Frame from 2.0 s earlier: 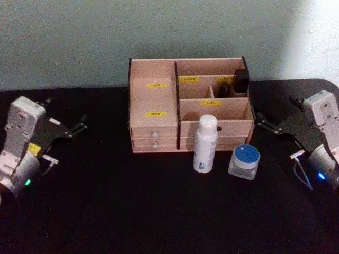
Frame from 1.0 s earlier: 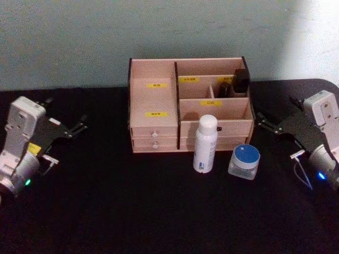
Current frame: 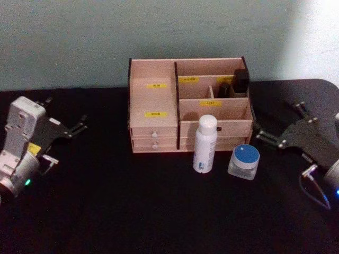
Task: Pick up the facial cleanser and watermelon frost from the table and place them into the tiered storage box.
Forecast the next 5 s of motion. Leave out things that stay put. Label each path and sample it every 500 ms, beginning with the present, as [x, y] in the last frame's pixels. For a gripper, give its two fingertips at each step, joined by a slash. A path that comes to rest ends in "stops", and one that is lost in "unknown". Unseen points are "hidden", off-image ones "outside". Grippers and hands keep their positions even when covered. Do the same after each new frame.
white spray bottle: [205, 144] [205, 144] [205, 144] [205, 144] [205, 144] [205, 144] [205, 144] [205, 144] [205, 144] [205, 143] [206, 108]
robot's right gripper: [254, 124]/[284, 101] [222, 149]/[247, 124] [209, 156]/[233, 132] [203, 151]/[226, 129] [196, 147]/[219, 126] [193, 147]/[216, 127] [193, 147]/[215, 127] [196, 144]/[212, 129] [197, 143]/[211, 131] [198, 142]/[211, 129] [199, 108]/[213, 96]

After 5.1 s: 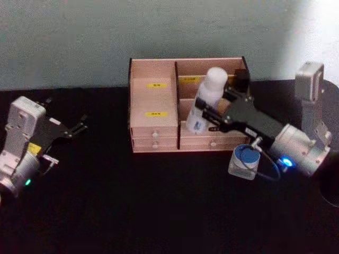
white spray bottle: [206, 101] [205, 88] [205, 76] [204, 63] [201, 73] [199, 80] stops
robot's right gripper: [199, 98]/[213, 86] [201, 65]/[217, 55] [199, 56]/[215, 48] [197, 60]/[212, 52] [193, 70]/[208, 62] [192, 76]/[206, 69] [191, 80]/[205, 73] [190, 81]/[204, 74] [190, 82]/[205, 74] [186, 85]/[209, 72] [187, 81]/[210, 68]

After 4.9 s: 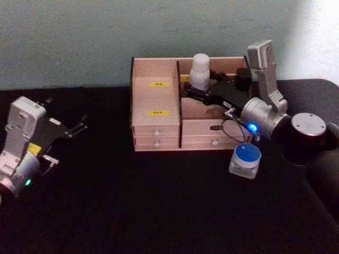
robot's right gripper: [187, 83]/[210, 71] [190, 69]/[214, 56] [212, 70]/[238, 54] [237, 107]/[262, 89] [245, 149]/[268, 130] [243, 163]/[266, 145] [241, 161]/[264, 142] [239, 162]/[261, 144] stops

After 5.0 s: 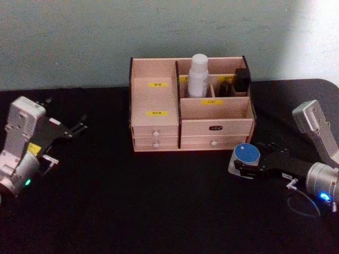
clear jar with blue lid: [244, 161] [244, 161] [245, 161] [243, 161] [233, 159] [213, 143] [191, 125] [173, 107] [162, 99] [156, 96] [157, 96]
robot's right gripper: [237, 162]/[260, 144] [238, 161]/[259, 145] [240, 159]/[256, 146] [239, 161]/[255, 148] [230, 158]/[244, 144] [210, 144]/[223, 127] [186, 124]/[199, 107] [169, 106]/[182, 90] [157, 98]/[171, 84] [151, 93]/[165, 81] [152, 93]/[166, 81]

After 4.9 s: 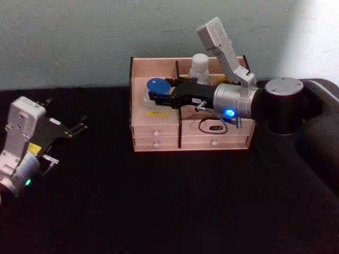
robot's right gripper: [152, 93]/[166, 81] [151, 95]/[166, 84] [151, 96]/[166, 85] [151, 98]/[167, 85] [149, 99]/[169, 83] [153, 89]/[174, 73] [189, 105]/[209, 88] [273, 97]/[306, 86] [292, 112]/[327, 105] stops

